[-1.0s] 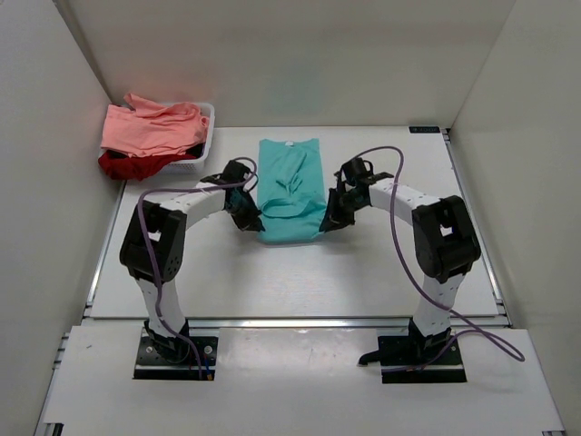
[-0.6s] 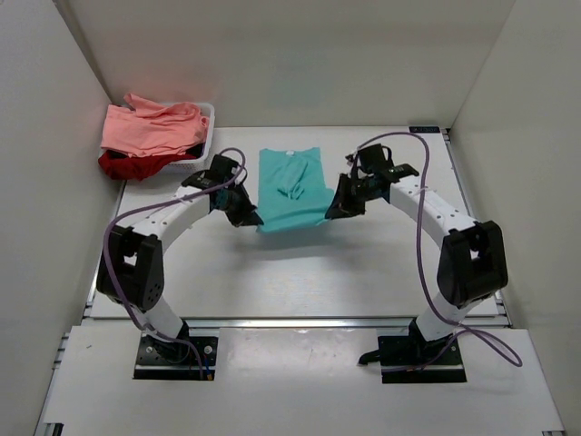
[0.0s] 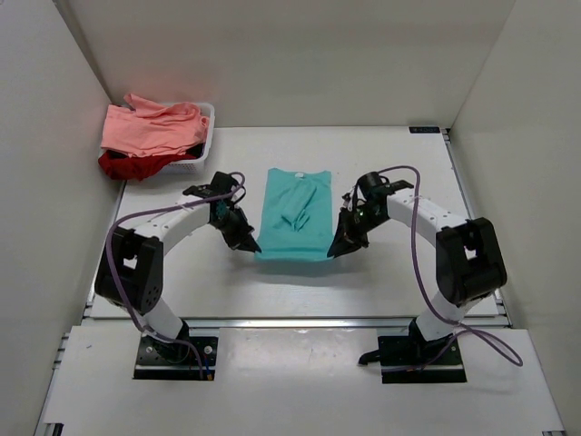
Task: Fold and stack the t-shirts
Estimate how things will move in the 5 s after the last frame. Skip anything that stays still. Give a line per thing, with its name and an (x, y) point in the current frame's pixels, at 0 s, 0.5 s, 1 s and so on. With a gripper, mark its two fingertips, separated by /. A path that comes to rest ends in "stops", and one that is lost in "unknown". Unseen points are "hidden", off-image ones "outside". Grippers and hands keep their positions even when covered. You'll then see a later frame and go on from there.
teal t-shirt: (296, 216) (298, 195) (296, 185) (296, 184) (296, 184) (296, 184) (301, 188) (334, 192) (408, 159) (422, 152) (429, 151)
robot's left gripper: (259, 250)/(259, 250) (267, 154)/(276, 140) (264, 188)/(274, 175) (263, 201)/(275, 189) (265, 201)/(276, 189) (266, 201)/(277, 188) (264, 189)/(274, 174) (251, 173)/(260, 157) (261, 198)/(272, 184) (266, 205)/(280, 190) (258, 201)/(275, 183)
robot's right gripper: (329, 255)/(331, 256) (323, 156)/(331, 163) (323, 164)/(335, 169) (336, 175)/(340, 177) (318, 184)/(334, 188) (334, 165)/(353, 173) (302, 183)/(324, 190) (357, 205)/(360, 205) (430, 160)/(433, 160) (448, 150)/(467, 149) (434, 114)/(470, 115)

